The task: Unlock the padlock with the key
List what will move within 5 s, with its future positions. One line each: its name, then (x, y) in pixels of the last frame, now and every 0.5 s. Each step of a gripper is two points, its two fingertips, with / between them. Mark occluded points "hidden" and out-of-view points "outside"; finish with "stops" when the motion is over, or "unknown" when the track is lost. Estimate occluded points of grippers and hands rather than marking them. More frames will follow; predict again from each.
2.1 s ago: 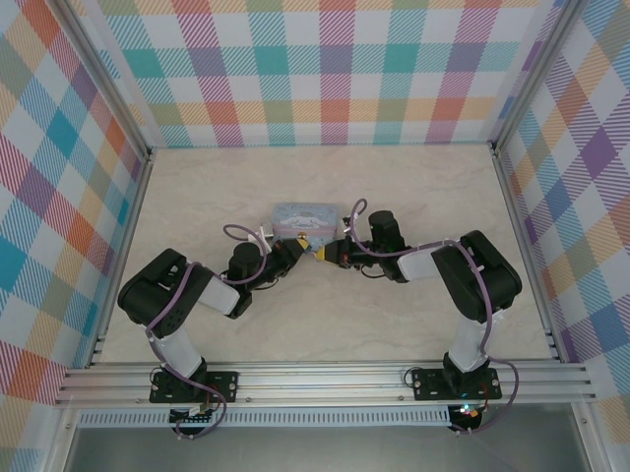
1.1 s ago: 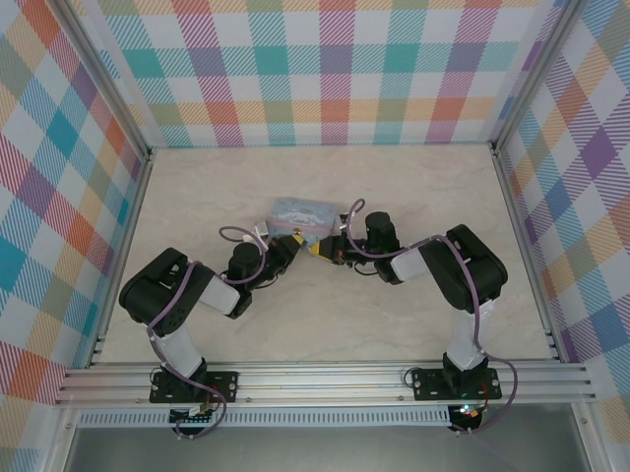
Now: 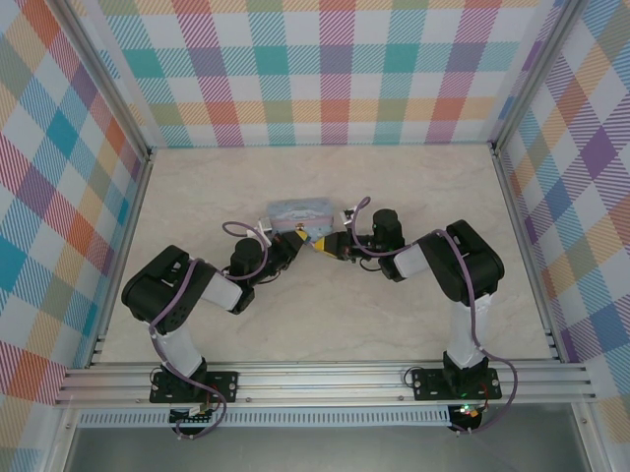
light blue tin box: (301, 219) (303, 219) (302, 218) (302, 218) (305, 218) (307, 219) (307, 219) (306, 218) (308, 217) (313, 220) (315, 221)

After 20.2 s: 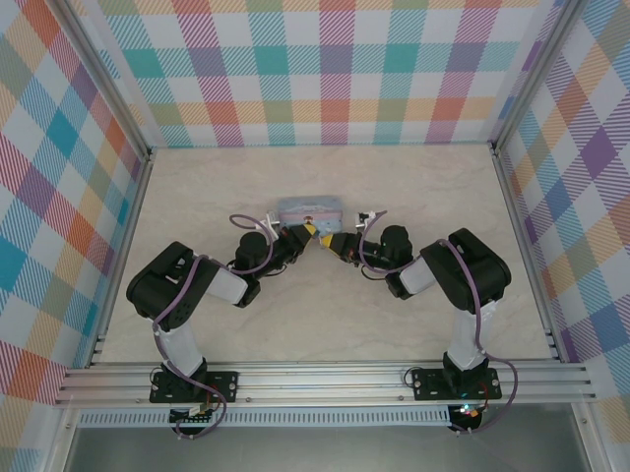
robot's right gripper: (323, 240)/(323, 240) (327, 243)/(328, 243) (333, 245)/(333, 245) (339, 252)/(339, 252) (335, 240)/(336, 240) (334, 238)/(335, 238) (334, 244)/(334, 244) (333, 243)/(333, 243) (331, 240)/(331, 240) stops

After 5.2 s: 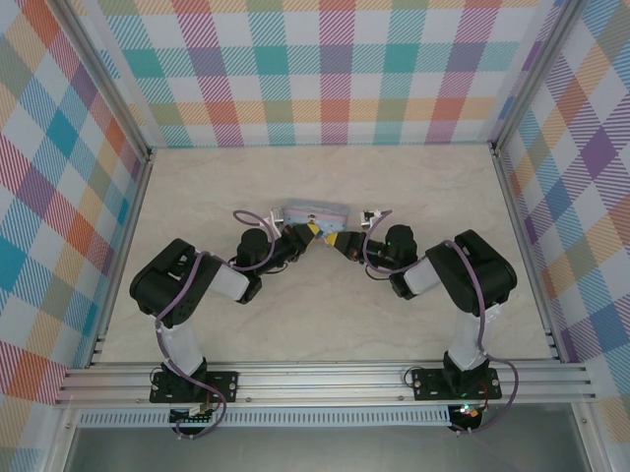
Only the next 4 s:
light blue tin box: (316, 217) (313, 216) (312, 214) (316, 213) (322, 219) (319, 226) (298, 222) stops
small padlock: (318, 232) (316, 230) (316, 227) (319, 227) (323, 234) (319, 240) (306, 234) stops
small silver key: (324, 237) (323, 234) (322, 232) (322, 233) (328, 238) (335, 234) (343, 236) (333, 234) (324, 235)
robot's left gripper: (318, 231)/(318, 230) (316, 228)/(317, 227) (316, 225)/(316, 224) (319, 224)/(320, 223) (323, 232)/(323, 231) (321, 239)/(321, 238) (305, 232)/(305, 231) stops
robot's right gripper: (328, 237)/(329, 237) (327, 235)/(327, 235) (326, 232)/(326, 232) (323, 233)/(323, 233) (332, 239)/(332, 239) (339, 232)/(339, 232) (344, 229)/(344, 230) (334, 230)/(334, 230) (326, 232)/(326, 232)

